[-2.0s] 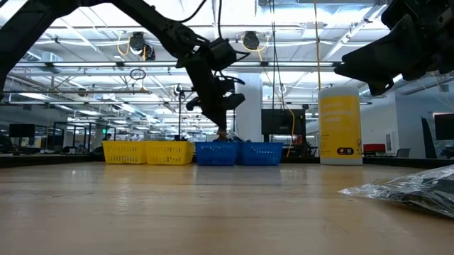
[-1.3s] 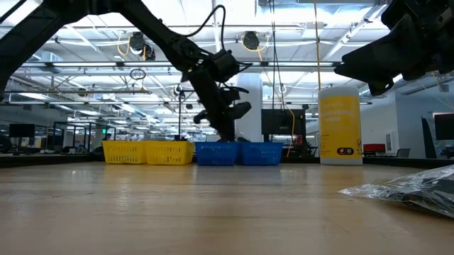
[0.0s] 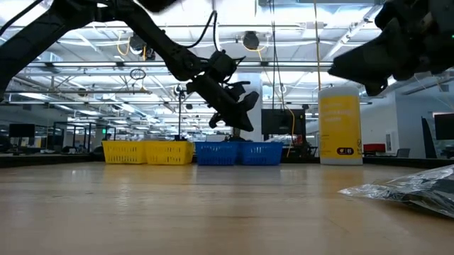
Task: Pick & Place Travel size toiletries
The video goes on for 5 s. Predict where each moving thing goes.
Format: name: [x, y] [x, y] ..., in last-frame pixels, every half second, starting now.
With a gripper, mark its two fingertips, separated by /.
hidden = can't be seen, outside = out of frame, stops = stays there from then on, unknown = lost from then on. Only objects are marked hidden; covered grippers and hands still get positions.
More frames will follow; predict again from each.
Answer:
small translucent toiletry bottle: hidden hidden hidden hidden hidden hidden hidden hidden hidden [383, 143] [282, 64]
robot's left gripper: [254, 129]/[254, 129] [241, 119]/[241, 119] [222, 125]/[222, 125] [213, 131]/[213, 131] [215, 129]/[215, 129] [213, 132]/[213, 132] [213, 132]/[213, 132] [213, 132]/[213, 132] [213, 132]/[213, 132] [214, 131]/[214, 131] [237, 92]/[237, 92]
robot's right gripper: [333, 57]/[329, 66] [313, 105]/[315, 107] [279, 109]/[279, 109] [273, 128]/[273, 128] [266, 130]/[266, 130] [292, 84]/[292, 84] outside outside outside [401, 150]/[401, 152] [288, 40]/[287, 44]

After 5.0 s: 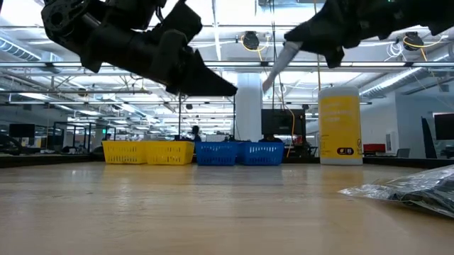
small translucent toiletry bottle: [282, 64] [273, 56] [273, 55] [272, 63] [238, 74] hidden hidden hidden hidden hidden hidden
robot's left gripper: [237, 92]/[237, 92] [259, 65]/[275, 71] [265, 74]/[277, 77] [273, 72]/[273, 72] [238, 90]/[239, 90] [167, 126]/[167, 126] [165, 135]/[167, 135] [179, 119]/[180, 118] [187, 98]/[187, 97] [187, 113]/[187, 112] [189, 121]/[190, 121]
robot's right gripper: [288, 40]/[287, 44] [279, 33]/[279, 37] [278, 30]/[279, 34] [279, 32]/[280, 38] outside outside outside outside [300, 45]/[293, 54] [409, 99]/[374, 122] [441, 144]/[379, 159]

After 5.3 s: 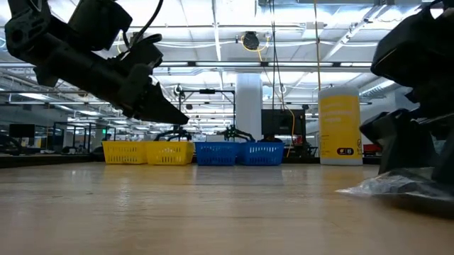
black item in clear plastic bag: [416, 191] [403, 177] [274, 133] [265, 133] [266, 136] [265, 134] [264, 130] [263, 124] [263, 118] [262, 116] [259, 130]
robot's left gripper: [189, 121]/[190, 121] [195, 110]/[195, 109] [226, 81]/[224, 72] [263, 138]/[262, 123] [258, 143]/[258, 143] [254, 149]/[254, 150] [256, 141]/[257, 142] [258, 138]/[259, 139] [258, 122]/[259, 123] [190, 113]/[194, 117] [187, 130]/[192, 133]
robot's right gripper: [431, 185]/[383, 187] [379, 155]/[370, 156] [288, 100]/[288, 100] [281, 101]/[281, 101] [281, 98]/[280, 97] [290, 104]/[287, 108] [284, 97]/[279, 103] [281, 102]/[279, 105] [285, 113]/[284, 113] [277, 89]/[277, 89] [269, 105]/[269, 105]

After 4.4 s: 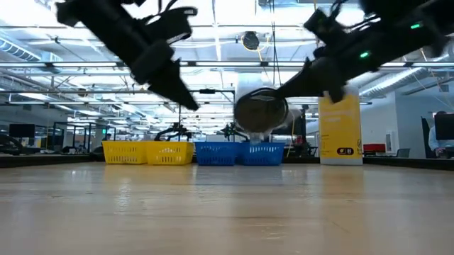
black item in clear plastic bag: [262, 113] [260, 127] [260, 142] hidden hidden hidden hidden hidden hidden hidden hidden
robot's left gripper: [198, 105]/[202, 107] [187, 130]/[192, 134] [188, 129]/[192, 132] [187, 130]/[192, 133] [186, 131]/[191, 134] [186, 131]/[192, 134] [187, 131]/[192, 133] [185, 133]/[190, 135] [184, 134]/[190, 136] [181, 91]/[182, 90] [131, 70]/[131, 70]
robot's right gripper: [278, 91]/[278, 91] [269, 98]/[269, 98] [267, 127]/[267, 126] [266, 120]/[266, 113] [263, 85]/[263, 88] [328, 57]/[325, 62] [352, 60]/[347, 65] [348, 69]/[346, 74] [355, 95]/[353, 97] stops

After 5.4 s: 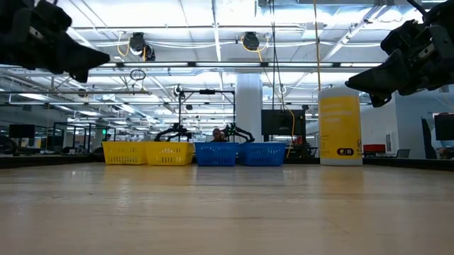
robot's left gripper: [112, 61]/[112, 60] [115, 72]/[115, 71] [116, 77]/[116, 77] [106, 60]/[104, 59] [109, 60]/[108, 60] [109, 57]/[109, 57] stops
robot's right gripper: [354, 95]/[353, 96] [354, 95]/[353, 96] [354, 94]/[352, 96] [354, 93]/[352, 95] [354, 93]/[352, 95] [354, 93]/[352, 95] [355, 76]/[353, 78] [364, 74]/[361, 76] stops

